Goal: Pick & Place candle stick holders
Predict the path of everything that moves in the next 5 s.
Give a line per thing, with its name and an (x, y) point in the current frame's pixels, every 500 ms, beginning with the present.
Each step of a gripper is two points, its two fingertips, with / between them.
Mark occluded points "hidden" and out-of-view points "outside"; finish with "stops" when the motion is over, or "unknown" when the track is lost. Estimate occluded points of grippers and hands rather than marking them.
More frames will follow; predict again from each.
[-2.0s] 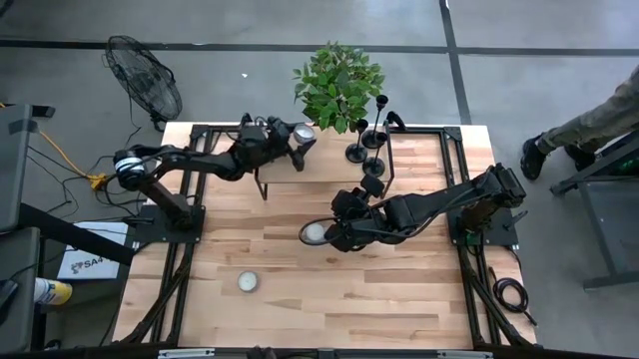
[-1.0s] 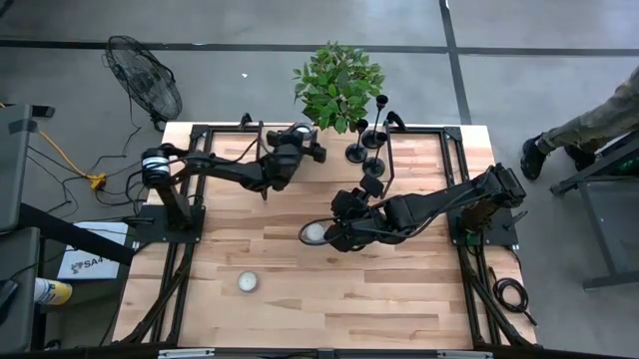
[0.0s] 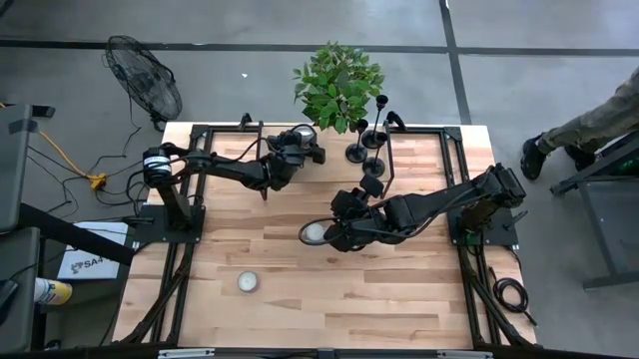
robot's left gripper: (298, 128)/(316, 133) (299, 129)/(317, 135) (296, 129)/(318, 136) (297, 129)/(318, 137) (296, 129)/(317, 139) (296, 130)/(318, 144) (289, 134)/(309, 152) (278, 160)/(295, 182) (266, 190)/(281, 211) (256, 211)/(270, 231) (253, 214)/(267, 233)
robot's right gripper: (334, 204)/(340, 196) (334, 205)/(340, 196) (334, 206)/(340, 197) (334, 206)/(340, 197) (335, 207)/(341, 199) (344, 214)/(349, 205) (366, 212)/(372, 204) (384, 214)/(387, 206) (393, 223)/(394, 214) (399, 228)/(398, 219) (399, 225)/(397, 216)

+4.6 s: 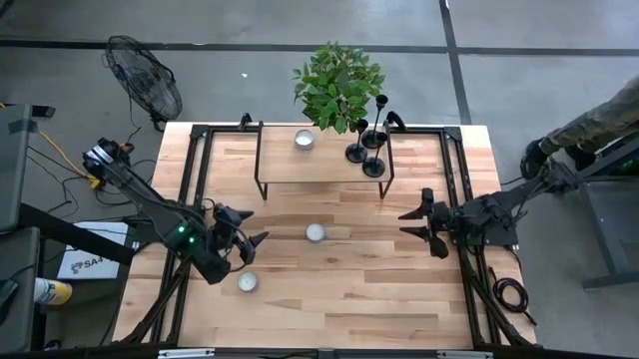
robot's left gripper: (255, 213)/(269, 232) (253, 214)/(267, 233) (253, 214)/(267, 233) (253, 217)/(266, 237) (251, 226)/(263, 246) (256, 221)/(269, 239) (265, 220)/(278, 238) (240, 231)/(254, 248) (240, 244)/(251, 264) (236, 252)/(245, 274) (236, 258)/(245, 279)
robot's right gripper: (400, 229)/(399, 219) (398, 223)/(397, 214) (395, 220)/(394, 211) stops

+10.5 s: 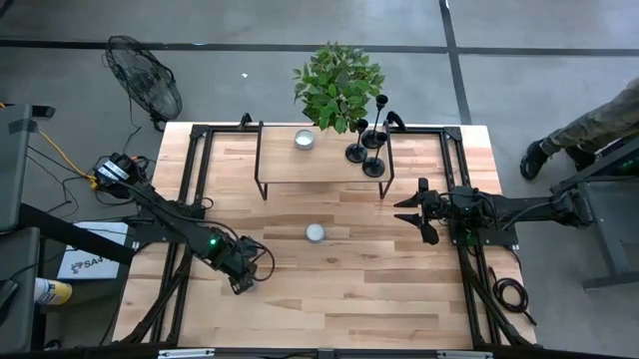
white candle in glass holder: (248, 282) (248, 282) (248, 282) hidden hidden hidden (277, 185) (278, 166) (278, 158) stops
robot's left gripper: (239, 264)/(245, 275) (241, 266)/(243, 272) (242, 269)/(242, 269) (244, 270)/(244, 270) (255, 251)/(255, 251) (268, 227)/(268, 227) (272, 185)/(272, 185) (269, 159)/(269, 159) (269, 148)/(269, 148) (273, 149)/(273, 149) (278, 147)/(278, 147)

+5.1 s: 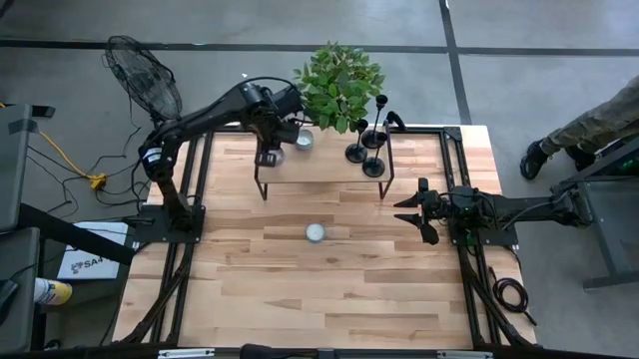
robot's left gripper: (277, 146)/(277, 146) (280, 137)/(280, 137) (279, 135)/(279, 135) (277, 135)/(277, 135) (278, 133)/(278, 133) (277, 135)/(277, 135) (277, 138)/(277, 138) stops

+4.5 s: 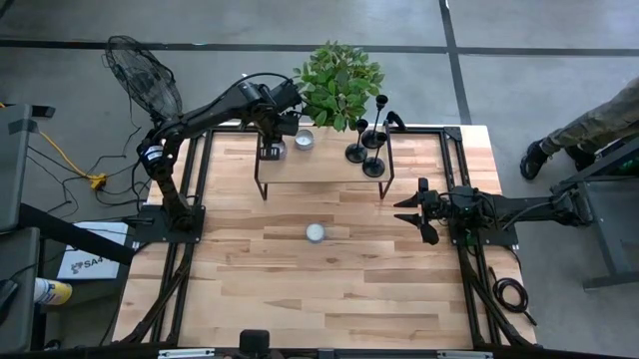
robot's left gripper: (278, 139)/(278, 139) (278, 137)/(278, 141) (276, 132)/(275, 137) (271, 131)/(271, 135) (266, 139)/(266, 143) (270, 155)/(270, 159) (273, 176)/(273, 181) (274, 188)/(273, 193) (291, 194)/(291, 199) (304, 208)/(304, 213) (325, 208)/(327, 213)

